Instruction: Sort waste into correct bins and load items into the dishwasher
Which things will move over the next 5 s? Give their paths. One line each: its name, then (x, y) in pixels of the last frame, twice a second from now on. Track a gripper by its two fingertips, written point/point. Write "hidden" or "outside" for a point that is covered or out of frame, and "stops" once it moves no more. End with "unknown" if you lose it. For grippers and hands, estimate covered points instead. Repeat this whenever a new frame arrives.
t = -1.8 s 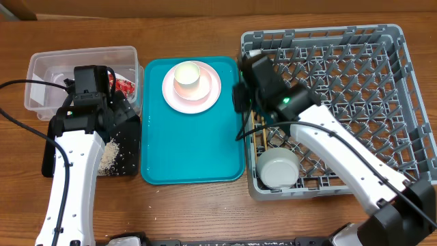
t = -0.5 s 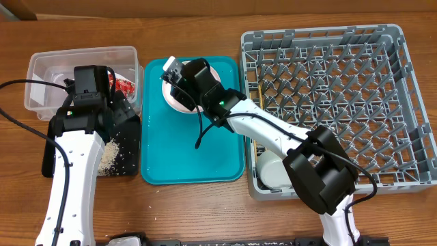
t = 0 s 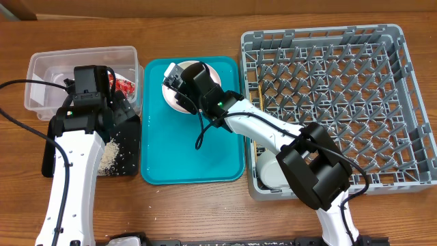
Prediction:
white cup: hidden hidden hidden hidden (246, 37) (246, 49) (246, 62) (243, 68) (247, 66) (255, 60) (259, 66)
robot's right gripper: (180, 91)/(186, 82) (186, 91)/(188, 89) (185, 82)/(185, 82) (209, 48)/(209, 48) (266, 38)/(266, 38) (258, 56)/(258, 56) (257, 59)/(257, 59) (250, 62)/(250, 62) (252, 62)/(253, 63) (263, 68)/(263, 69) (266, 84)/(266, 84)

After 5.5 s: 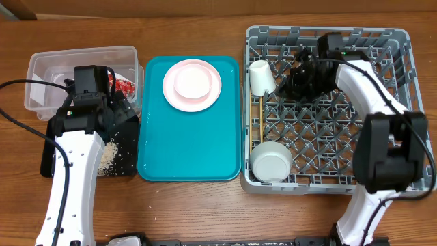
robot's right gripper: (278, 92)/(279, 92) (274, 67)/(274, 67) (255, 57)/(259, 56) (264, 78)/(267, 77) (264, 67)/(264, 67) (241, 70)/(241, 70) (245, 87)/(249, 86) (247, 97)/(251, 97) (247, 106)/(250, 106) (248, 110)/(250, 110) (236, 90)/(252, 88)

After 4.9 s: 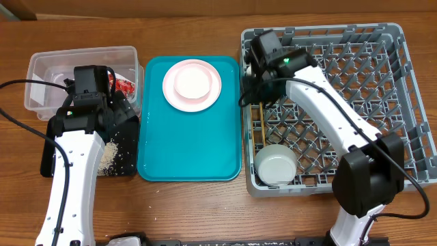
small pink bowl: (193, 81) (193, 81) (193, 81) (193, 81) (193, 81) (193, 81) (194, 81) (193, 86) (192, 88) (195, 85) (208, 67)
robot's right gripper: (243, 97)/(253, 96) (211, 84)/(233, 81) (194, 73)/(216, 65) (198, 39)/(218, 32) (208, 67)/(218, 63) (209, 79)/(217, 76) (211, 83)/(216, 81) (211, 84)/(213, 83) (212, 84)/(213, 84) (210, 84)/(210, 84) (210, 73)/(210, 73)

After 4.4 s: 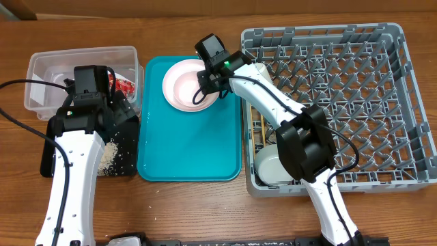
small pink bowl: (192, 89) (205, 70) (218, 52) (289, 49) (359, 47) (360, 56) (344, 61) (327, 63) (323, 59) (318, 63) (313, 68)
robot's right gripper: (211, 84)/(211, 84) (207, 78)/(207, 78) (245, 48)/(246, 48) (324, 28)/(324, 28) (379, 38)/(380, 38) (372, 58)/(372, 58) (343, 56)/(343, 56) (328, 58)/(328, 57) (328, 49)/(328, 49) (329, 58)/(329, 58) (310, 59)/(310, 58)

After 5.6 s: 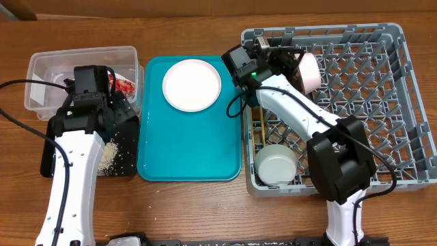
small pink bowl: (308, 73) (294, 83) (295, 84) (295, 85) (295, 85) (295, 85) (295, 86) (295, 86) (294, 88) stops
robot's right gripper: (298, 64)/(303, 55) (282, 63)/(289, 53) (276, 65)/(289, 59) (304, 67)/(313, 68) (304, 77)/(304, 77) (303, 81)/(303, 81) (301, 79)/(304, 80) (298, 77)/(301, 77) (300, 84)/(303, 85) (289, 83)/(294, 84) (220, 69)/(225, 68)

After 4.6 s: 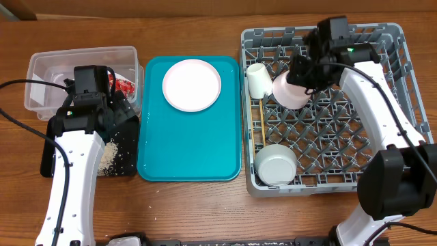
pink plate: (192, 85) (192, 85) (192, 85) (192, 85) (192, 85) (205, 112) (192, 125) (187, 130) (187, 130) (187, 131) (188, 134)
robot's right gripper: (286, 78)/(290, 78) (204, 71)/(211, 69) (197, 78)/(201, 77) (201, 85)/(206, 85) (195, 106)/(195, 106) (187, 128)/(187, 128) (170, 148)/(172, 148) (189, 123)/(195, 120) (215, 123)/(223, 120) (215, 129)/(219, 128) (217, 131)/(217, 131)

